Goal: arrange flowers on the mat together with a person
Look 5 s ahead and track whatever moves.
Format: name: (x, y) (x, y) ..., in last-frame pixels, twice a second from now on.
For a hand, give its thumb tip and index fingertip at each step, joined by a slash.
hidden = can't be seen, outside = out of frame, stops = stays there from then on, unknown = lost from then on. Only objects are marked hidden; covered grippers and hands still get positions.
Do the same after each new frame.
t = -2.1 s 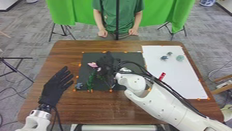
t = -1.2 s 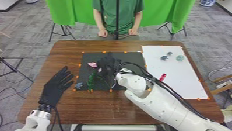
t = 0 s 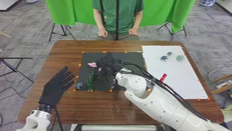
pale pink rose: (102, 70) (102, 71) (103, 74) stops
dark blue flower: (164, 58) (164, 58) (164, 58) (164, 58) (164, 58) (164, 58) (164, 58) (164, 58) (164, 58) (148, 63) (129, 70)
left robot hand: (70, 75)/(67, 67) (70, 75)/(67, 67) (70, 75)/(67, 67) (70, 75)/(68, 67) (70, 75)/(68, 67) (68, 75)/(65, 67) (64, 74)/(60, 66) (66, 73)/(62, 65) stops
right robot hand: (100, 73)/(99, 68) (99, 74)/(98, 68) (97, 75)/(96, 69) (95, 75)/(94, 69) (93, 71)/(92, 63) (116, 60)/(114, 50) (163, 50)/(160, 40) (169, 58)/(168, 48) (176, 66)/(176, 56) stops
human hand on the left: (107, 34)/(105, 37) (107, 34)/(105, 37) (107, 34)/(105, 37) (107, 34)/(105, 37) (107, 34)/(105, 37) (107, 34)/(105, 37) (110, 35)/(108, 38) (127, 43)/(129, 45) (145, 51)/(149, 53) (137, 59)/(142, 61) (123, 68)/(128, 69)

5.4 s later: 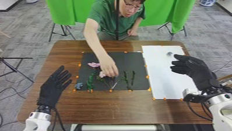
light teal flower: hidden (180, 58) hidden hidden (180, 58) (180, 58) (180, 58) (180, 58) hidden (157, 55) (132, 63)
right robot hand: (173, 66)/(174, 56) (173, 67)/(174, 57) (172, 66)/(173, 56) (171, 63)/(170, 54) (176, 59)/(176, 47) (177, 57)/(180, 46) (173, 57)/(178, 50) (176, 60)/(180, 55) (179, 61)/(181, 56) (157, 57)/(158, 52) (132, 64)/(130, 59)
human hand on the left: (112, 74)/(117, 76) (99, 45)/(103, 47) (100, 27)/(100, 30) (107, 30)/(105, 33) stops

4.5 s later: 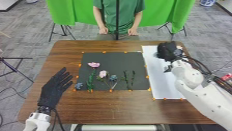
light teal flower: (157, 55) (132, 63) (128, 66) (126, 66) stops
small grey-blue flower: hidden (170, 54) (170, 54) (170, 54) hidden hidden (170, 54) (170, 54) (170, 54) (169, 54) (155, 62)
right robot hand: (157, 57)/(158, 52) (132, 64)/(130, 59) (129, 67)/(127, 61) (128, 67)/(127, 60) (129, 64)/(127, 55) (140, 60)/(135, 49) (170, 58)/(172, 46) (168, 69)/(168, 60) (169, 69)/(169, 60) (167, 70)/(167, 61) (165, 71)/(165, 62)
human hand on the left: (108, 31)/(106, 34) (108, 31)/(106, 34) (108, 31)/(106, 34) (108, 31)/(106, 34) (108, 31)/(106, 34) (108, 31)/(106, 34) (108, 31)/(106, 34) (119, 30)/(119, 33) (148, 38)/(151, 42) (168, 52)/(172, 54) (155, 61)/(158, 62)

